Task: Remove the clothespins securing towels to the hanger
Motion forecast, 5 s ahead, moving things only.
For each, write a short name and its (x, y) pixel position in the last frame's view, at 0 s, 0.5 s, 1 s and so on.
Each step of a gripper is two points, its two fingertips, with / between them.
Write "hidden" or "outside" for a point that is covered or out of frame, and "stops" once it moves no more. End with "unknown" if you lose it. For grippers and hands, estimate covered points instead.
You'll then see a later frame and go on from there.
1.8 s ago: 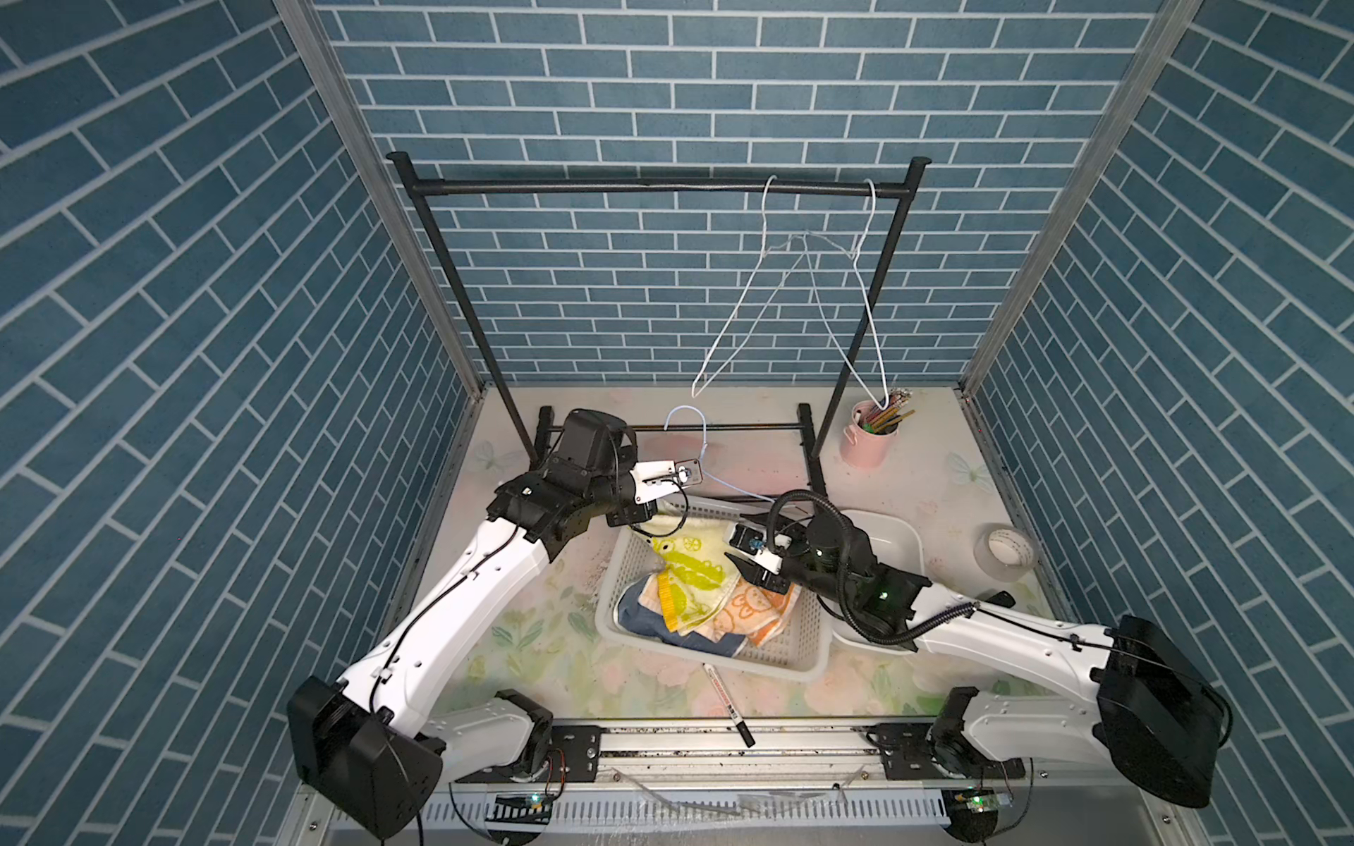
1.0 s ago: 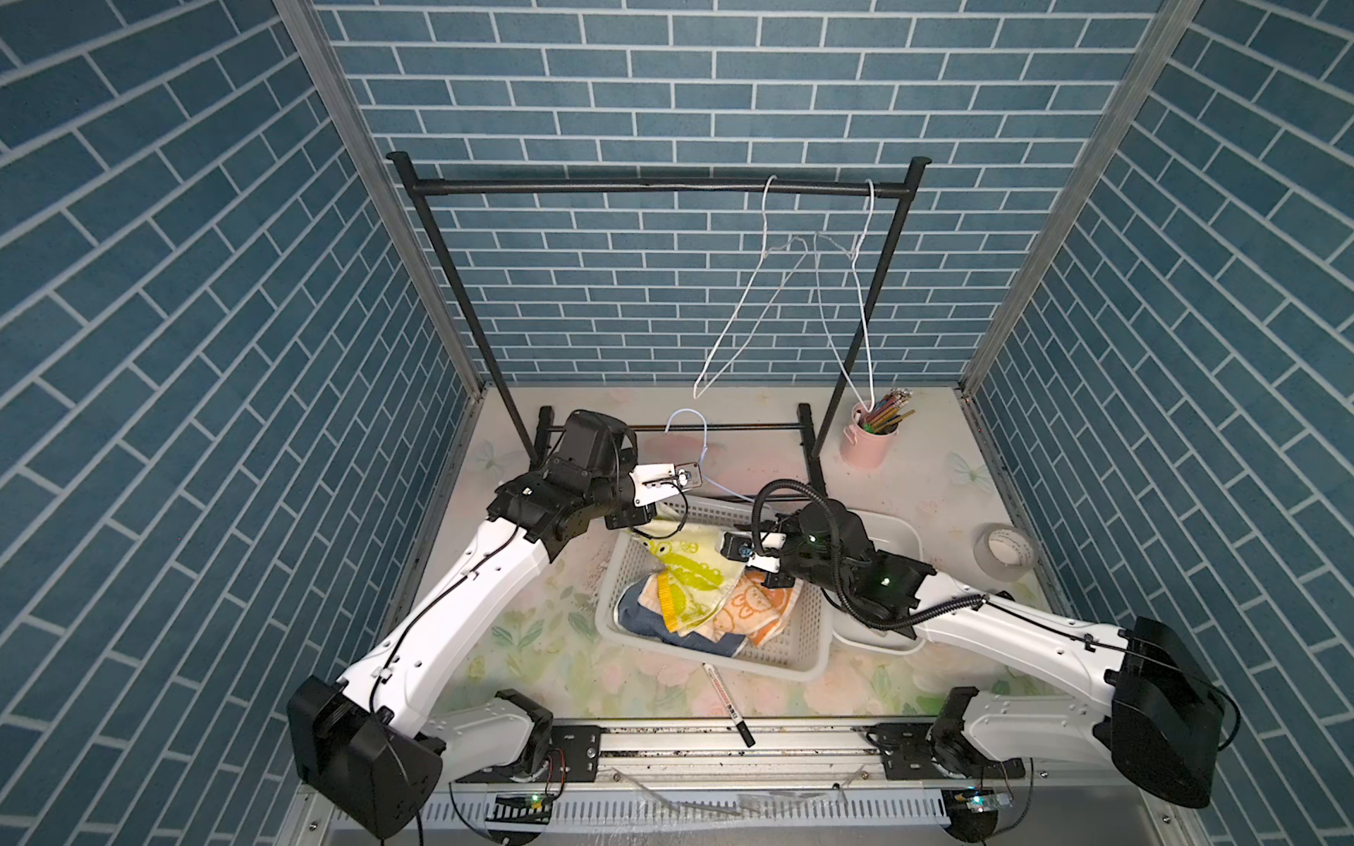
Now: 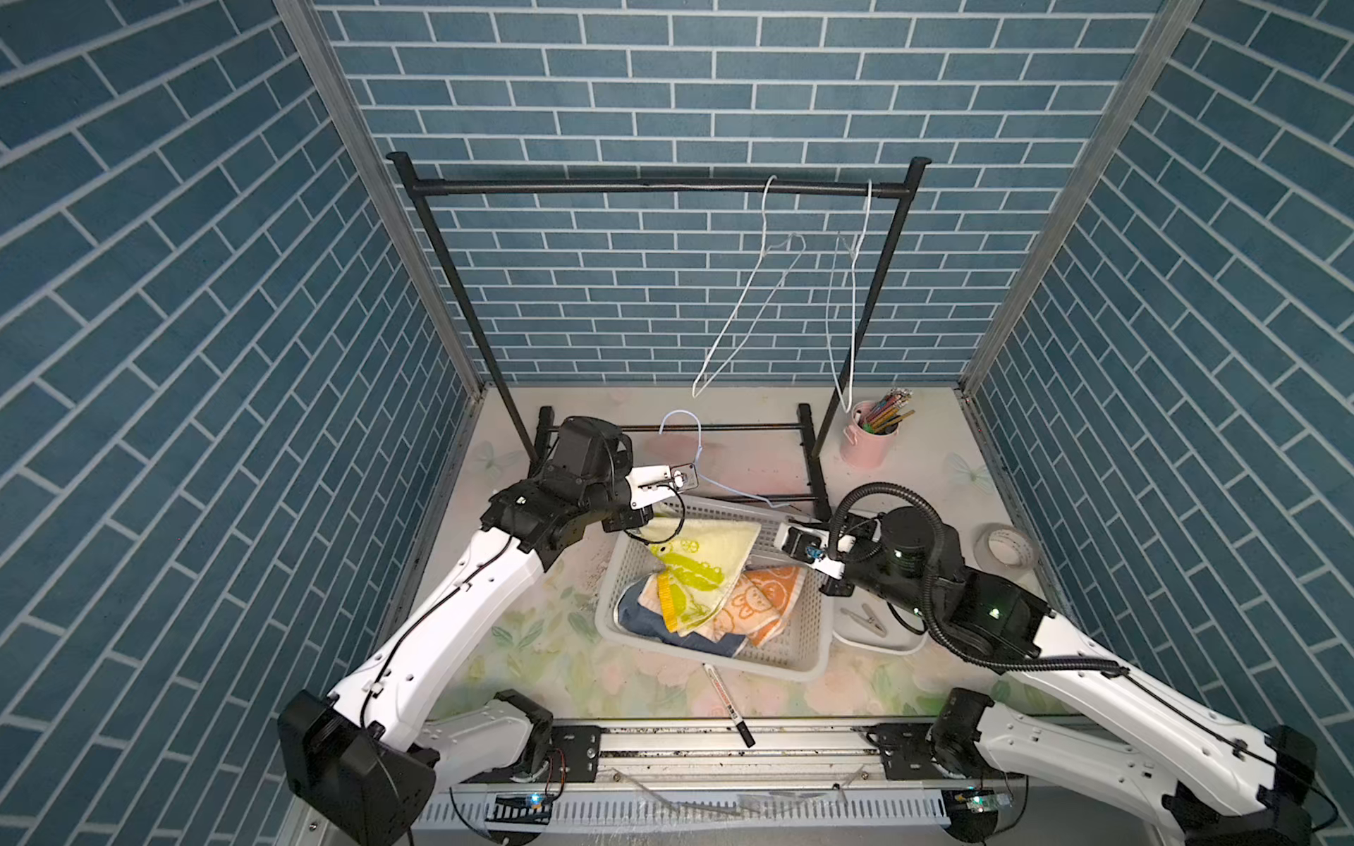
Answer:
light blue wire hanger: (698, 482) (698, 482) (698, 482) (709, 489) (728, 501) (731, 501) (736, 506) (734, 514) (728, 520) stops
grey clothespin: (795, 520) (818, 520) (840, 520) (862, 536) (884, 563) (884, 563) (884, 563) hidden hidden hidden hidden
robot's left gripper: (654, 480)/(654, 482) (653, 477)/(654, 479) (653, 477)/(654, 480) (667, 483)/(667, 486) (686, 483)/(686, 486) (690, 479)/(690, 481) (690, 481)/(690, 484) (671, 462)/(676, 500) (638, 459)/(648, 502) (661, 463)/(665, 510) (659, 466)/(659, 511)
robot's right gripper: (787, 532)/(791, 523) (875, 568)/(878, 560) (875, 588)/(894, 552) (829, 533)/(853, 498) (752, 498)/(763, 469) (724, 482)/(726, 468) (722, 485)/(722, 483) (733, 484)/(733, 482) (732, 533)/(732, 530) (738, 548)/(738, 546) (734, 550)/(734, 548)

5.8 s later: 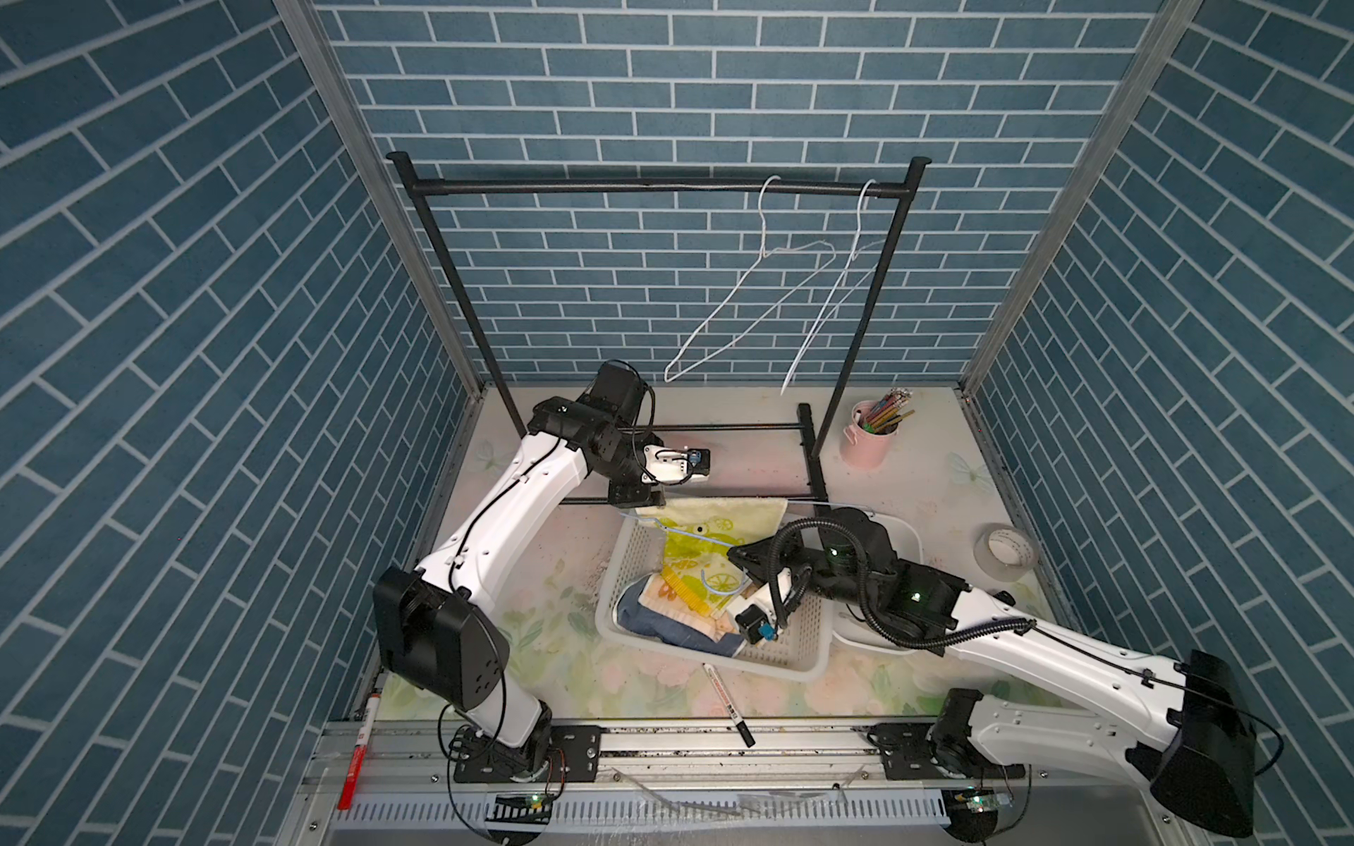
light blue wire hanger: (724, 522) (724, 521) (724, 520) (720, 529) (743, 571) (752, 584) stops
grey clothespin: (662, 497) (662, 496) (662, 495) (652, 497) (670, 475) (685, 471) (696, 473) (696, 478) (696, 475) (760, 478) hidden
robot's left gripper: (663, 472)/(661, 503) (663, 483)/(661, 504) (664, 489)/(664, 498) (666, 477)/(667, 486) (666, 463)/(671, 472) (678, 454)/(683, 460) (683, 465)/(688, 470) (685, 472)/(690, 477) (683, 467)/(692, 477) (647, 449)/(679, 477) (578, 465)/(626, 488)
robot's right gripper: (730, 555)/(729, 553) (728, 552)/(727, 551) (728, 551)/(727, 549) (726, 555)/(725, 553) (762, 593)/(755, 563) (814, 585)/(811, 552) (724, 525)/(731, 487) (696, 492)/(702, 471) (697, 482)/(700, 473) (750, 477)/(756, 469) (871, 507)/(880, 504)

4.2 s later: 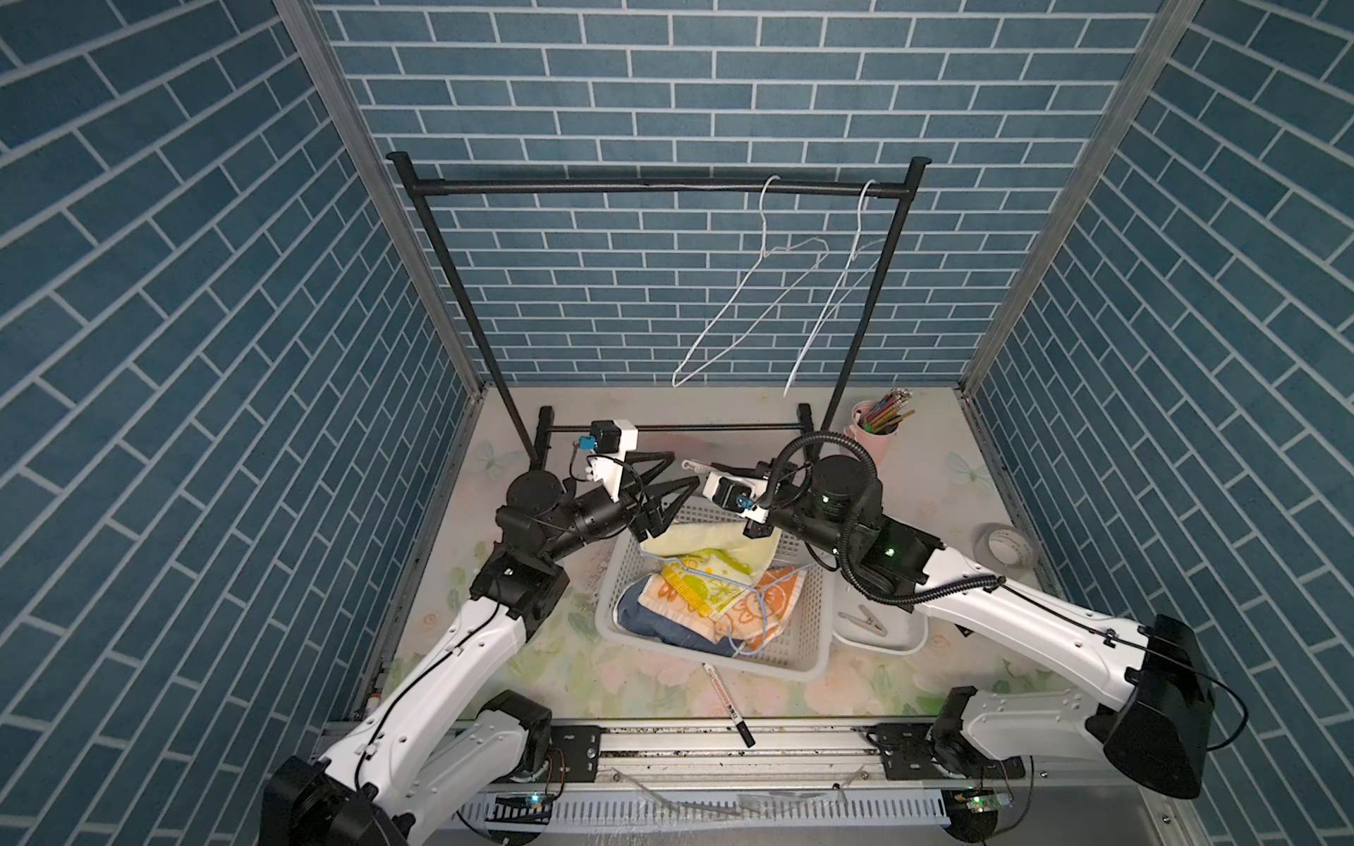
yellow patterned towel: (711, 563) (711, 563) (711, 563) (711, 563) (711, 563) (711, 563) (711, 563) (711, 563) (711, 563) (715, 554) (721, 529)
light blue wire hanger: (755, 586) (755, 586) (755, 586) (755, 586) (755, 586) (755, 586) (755, 586) (755, 585) (753, 583) (761, 561) (779, 510)
grey clothespin: (696, 467) (817, 486) hidden (891, 613) (892, 621) (893, 624) hidden hidden hidden hidden (893, 624)
robot's left gripper: (674, 456)/(697, 479) (611, 452)/(653, 479) (571, 481)/(619, 503) (568, 486)/(617, 508) (568, 486)/(617, 508) (562, 486)/(613, 505) (549, 488)/(602, 504) (551, 489)/(604, 504) (551, 488)/(604, 505) (550, 489)/(604, 505) (600, 496)/(640, 509)
robot's right gripper: (710, 475)/(713, 467) (814, 482)/(821, 476) (896, 531)/(904, 530) (884, 581)/(906, 584) (872, 542)/(899, 540) (792, 544)/(805, 518) (780, 597)/(775, 566) (769, 596)/(762, 571) (758, 587)/(754, 574) (767, 570)/(767, 569) (778, 504)/(779, 503)

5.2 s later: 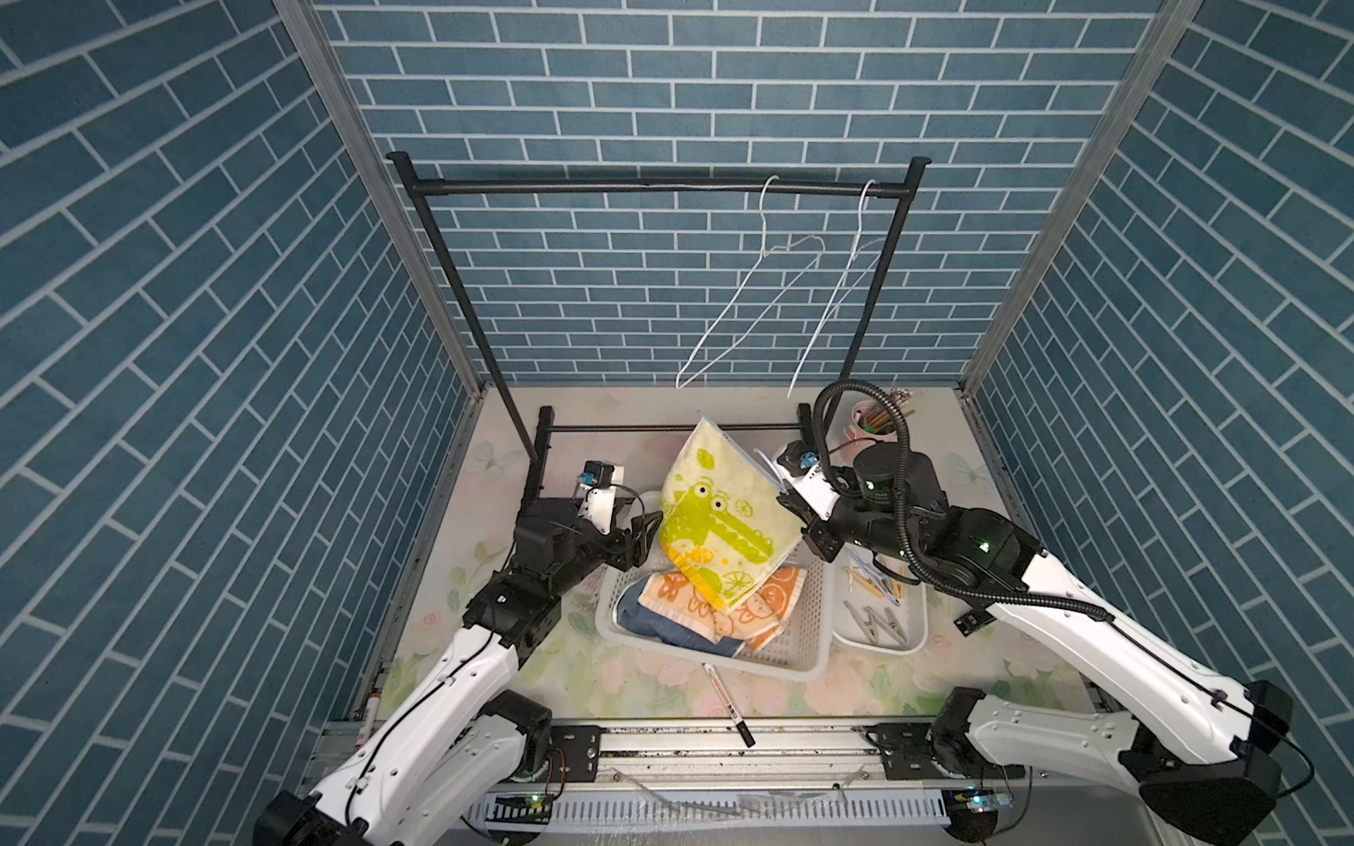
yellow patterned towel: (724, 520) (726, 523) (728, 525) (730, 527) (730, 527) (730, 527) (732, 515) (718, 498) (686, 514) (702, 544) (732, 558)
light blue wire hanger: (785, 493) (784, 494) (783, 496) (783, 497) (783, 497) (783, 497) (786, 496) (799, 496) (814, 498) stops
robot's left gripper: (625, 501)/(661, 514) (651, 447)/(679, 456) (686, 439)/(702, 447) (698, 439)/(706, 444) (703, 444)/(709, 448) (710, 454)/(715, 458) (704, 447)/(704, 448) (685, 434)/(685, 435) (663, 418)/(664, 419) (722, 470)/(722, 471) (665, 513)/(686, 526)
robot's right gripper: (781, 497)/(782, 496) (786, 505)/(787, 504) (787, 507)/(788, 506) (786, 505)/(787, 504) (785, 502)/(786, 501) (784, 501)/(785, 500) (788, 502)/(789, 501) (799, 504)/(800, 503) (817, 506)/(818, 505) stops

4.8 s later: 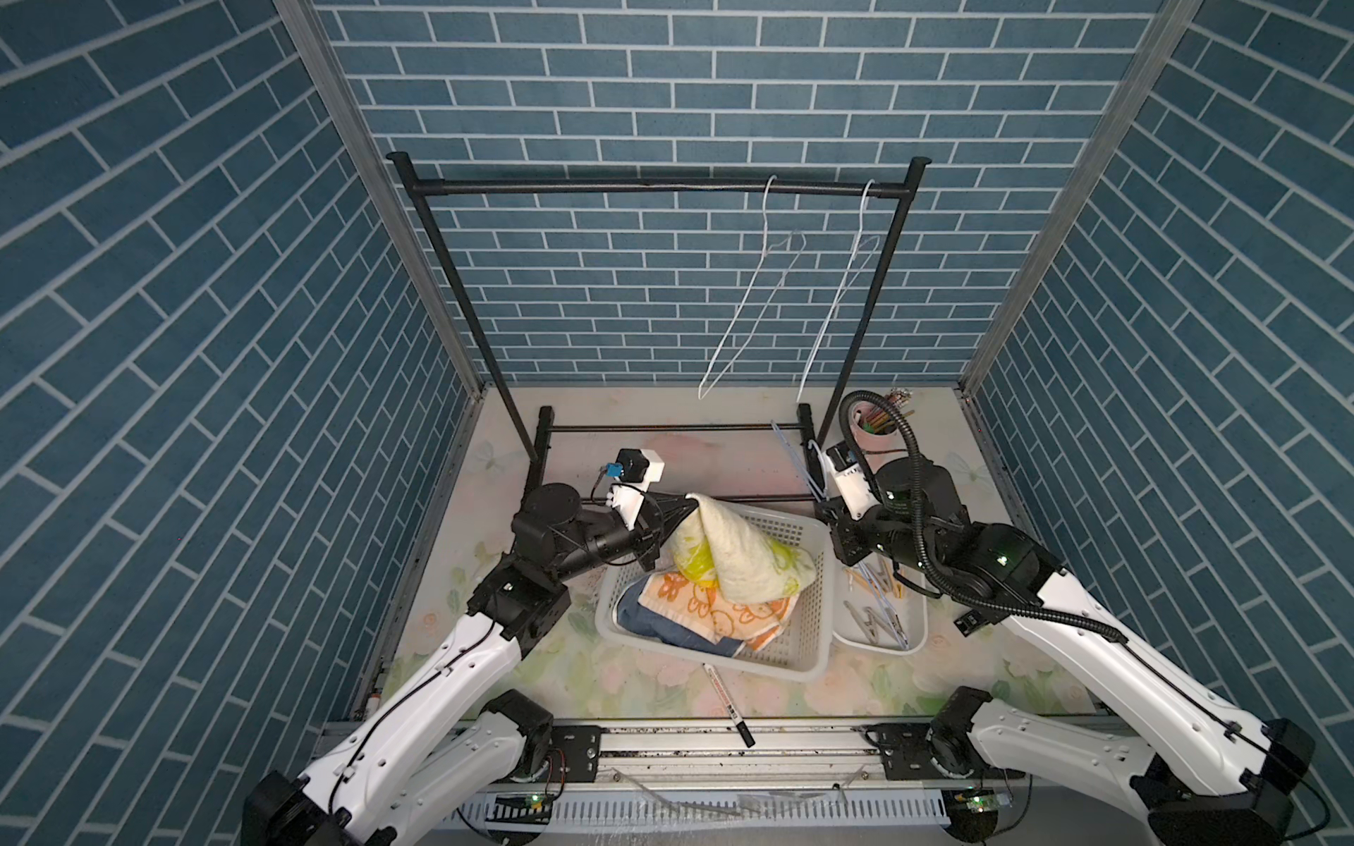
yellow patterned towel: (738, 554) (721, 565) stops
light blue wire hanger: (821, 499) (819, 499) (789, 529) (774, 536) (763, 520) (750, 497) (747, 493) (735, 488) (703, 473) (634, 378) (664, 254)
robot's left gripper: (697, 500)/(698, 501) (617, 479)/(655, 497) (665, 463)/(692, 500) (725, 468)/(735, 509) (735, 486)/(736, 489) (722, 474)/(723, 477) (721, 475)/(721, 478) (713, 460)/(723, 491) (640, 469)/(675, 520) (559, 484)/(613, 521) (569, 491)/(619, 529)
robot's right gripper: (822, 505)/(823, 504) (817, 504)/(819, 503) (780, 521)/(781, 521) (756, 517)/(757, 516) (750, 506)/(751, 505) (790, 535)/(810, 514) (828, 581)/(849, 553) (833, 560)/(834, 559) (803, 546)/(804, 545) (700, 440)/(701, 440) (689, 347)/(690, 347)

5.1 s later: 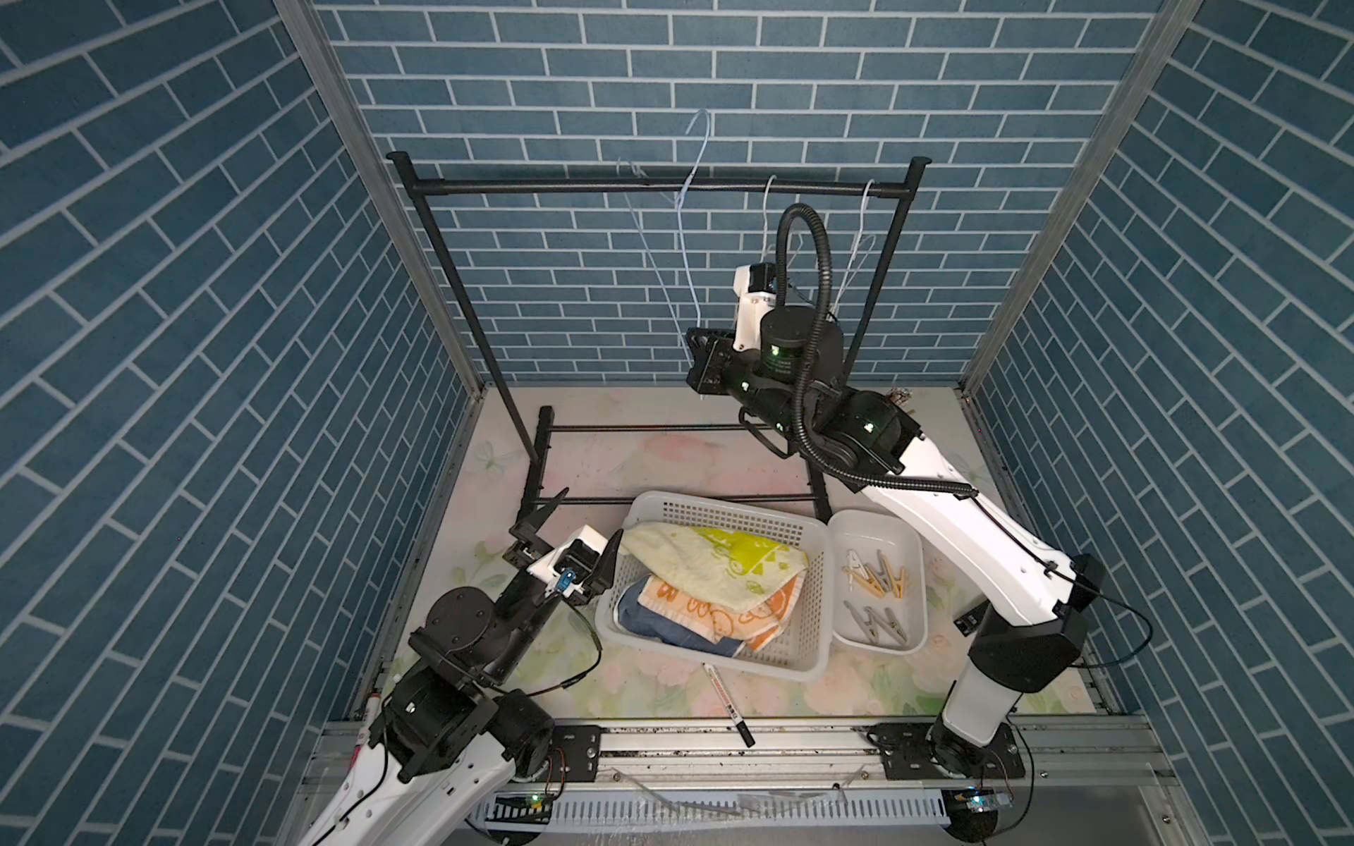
light blue wire hanger: (675, 228) (669, 266) (690, 271) (669, 281) (669, 287) (673, 288) (683, 292) stops
robot's left gripper: (571, 490)/(621, 529) (573, 490)/(622, 529) (577, 489)/(625, 528) (554, 479)/(609, 507) (516, 481)/(578, 492) (456, 501)/(521, 490) (471, 501)/(530, 491) (489, 506)/(545, 498) (521, 512)/(572, 509) (524, 492)/(576, 490) (525, 495)/(577, 493)
robot's right gripper: (688, 333)/(690, 333) (679, 350)/(681, 350) (664, 363)/(700, 365) (711, 346)/(755, 342) (844, 403)/(900, 391) (935, 458)/(1000, 470) (944, 500)/(999, 521) (947, 477)/(1003, 496) (931, 511)/(986, 525) (921, 497)/(975, 508) (915, 490)/(968, 501)

